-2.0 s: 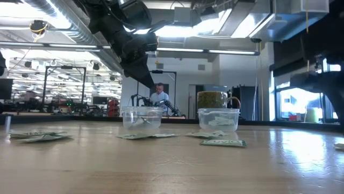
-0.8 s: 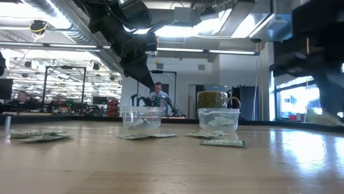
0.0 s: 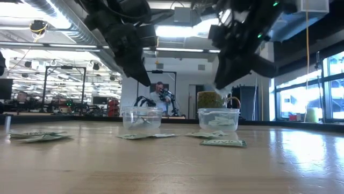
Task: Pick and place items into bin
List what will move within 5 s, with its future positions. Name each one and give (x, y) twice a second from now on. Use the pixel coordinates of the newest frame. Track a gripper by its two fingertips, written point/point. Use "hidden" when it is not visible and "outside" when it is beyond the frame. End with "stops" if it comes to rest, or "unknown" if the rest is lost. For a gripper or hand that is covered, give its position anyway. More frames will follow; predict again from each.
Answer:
white and green sweetener packet: (220, 90) (216, 95) (215, 105) (215, 116) stops
white and green sweetener packet: (163, 135) (163, 135) (163, 135) (163, 135) (163, 135) (163, 135) (163, 135) (163, 135) (162, 134) (162, 134) (159, 125)
robot's left gripper: (149, 85)/(148, 84) (148, 84)/(148, 83) (148, 84)/(148, 83) (148, 83)/(147, 82) (155, 67)/(153, 65) (167, 66)/(158, 64) (160, 81)/(153, 78) (161, 116)/(154, 117) (160, 129)/(153, 130) (157, 140)/(152, 141) (154, 134)/(149, 135)
robot's right gripper: (218, 88)/(216, 85) (214, 94)/(213, 92) (215, 107)/(213, 105) (217, 106)/(213, 101) (222, 96)/(216, 92) (229, 99)/(223, 96) (228, 99)/(222, 95) stops

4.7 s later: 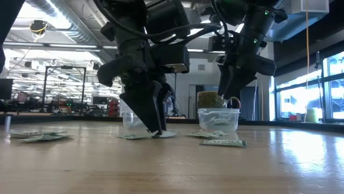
white and green sweetener packet: (162, 134) (157, 120) (152, 106) (149, 83) (143, 108) (139, 121) stops
white and green sweetener packet: (134, 136) (131, 136) (128, 136) stops
robot's left gripper: (157, 139)/(152, 140) (154, 130)/(150, 131) (151, 111)/(148, 111) (149, 80)/(148, 81) (143, 105)/(143, 106) (133, 104)/(132, 104) (145, 85)/(145, 83) stops
robot's right gripper: (226, 98)/(220, 94) (225, 90)/(216, 89) (225, 88)/(215, 87) (225, 88)/(215, 87) (223, 86)/(214, 86) (224, 87)/(214, 86) (227, 118)/(216, 114) (216, 129)/(205, 124) (219, 141)/(212, 137) (221, 128)/(216, 126) (217, 106)/(213, 105)

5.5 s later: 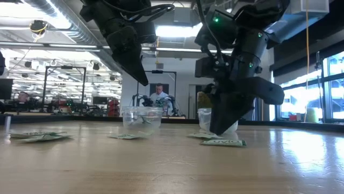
white and green sweetener packet: (214, 133) (216, 123) (218, 114) (219, 104) (216, 102) (216, 112) (219, 118) (219, 119) (219, 119) hidden hidden
white and green sweetener packet: (205, 136) (205, 136) (205, 136) (205, 136) (205, 136) (205, 136) (205, 136) (205, 136) (205, 136) (204, 136) (213, 135)
robot's right gripper: (218, 134)/(213, 132) (219, 136)/(217, 135) (219, 126)/(218, 126) (216, 94)/(216, 94) (215, 104)/(214, 104) (216, 108)/(214, 107) (219, 101)/(211, 101) (213, 97)/(204, 95) (209, 126)/(201, 123) (209, 139)/(203, 137) (211, 132)/(209, 132)

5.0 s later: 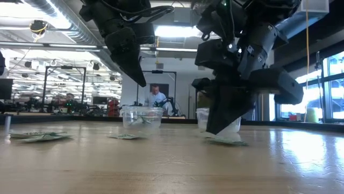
white and green sweetener packet: (213, 135) (212, 92) (215, 104) (215, 115) (216, 118) stops
green-lettered Truvia packet: (226, 142) (221, 142) (221, 142) (221, 142) (221, 142) (221, 142) (221, 142) (221, 142) (219, 142) (215, 84) (212, 25)
robot's left gripper: (144, 86)/(144, 85) (144, 86)/(144, 85) (144, 86)/(143, 84) (144, 86)/(144, 84) (144, 86)/(144, 84) (144, 86)/(144, 85) (144, 86)/(144, 84) (144, 86)/(144, 85) (144, 86)/(144, 85) (144, 86)/(144, 85) (172, 56)/(169, 55)
robot's right gripper: (211, 132)/(209, 132) (213, 91)/(212, 91) (214, 104)/(214, 104) (216, 110)/(213, 107) (220, 108)/(212, 105) (217, 87)/(211, 83) (241, 68)/(222, 71) (236, 125)/(218, 122) (232, 145)/(218, 140) (228, 140)/(221, 137) (219, 33)/(212, 36)

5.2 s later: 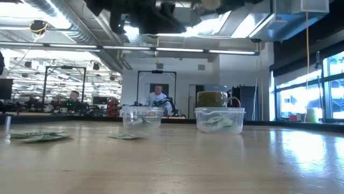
green-lettered Truvia packet: (211, 2) hidden hidden hidden hidden hidden hidden (171, 138) stops
robot's left gripper: (185, 32)/(181, 33) outside/(187, 2) outside outside outside outside outside (185, 9)/(185, 9) (167, 28)/(166, 28) (176, 42)/(165, 36) (182, 77)/(171, 70)
robot's right gripper: outside/(211, 1) outside outside outside outside outside outside outside/(206, 0) (215, 3)/(209, 7) (211, 10)/(206, 13) (217, 18)/(212, 22)

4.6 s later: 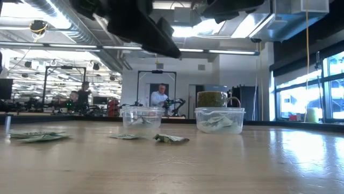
green-lettered Truvia packet: (171, 138) (171, 138) (172, 139) (172, 139) (171, 134) (160, 119) (154, 113) (147, 108) (148, 113) (149, 119) (150, 122)
robot's left gripper: (178, 54)/(167, 47) (182, 91)/(172, 85) (179, 120)/(170, 122) (173, 143)/(163, 146) (169, 145)/(163, 148) (162, 112)/(158, 113) (149, 79)/(148, 80) (145, 104)/(145, 104) (142, 105)/(140, 106) (135, 75)/(130, 68) (149, 96)/(139, 93)
robot's right gripper: (212, 11)/(206, 14) (219, 22)/(214, 26) (222, 25)/(217, 30) (222, 26)/(217, 31) (223, 27)/(218, 31) (223, 27)/(218, 31) (223, 28)/(218, 32) (229, 35)/(224, 39) stops

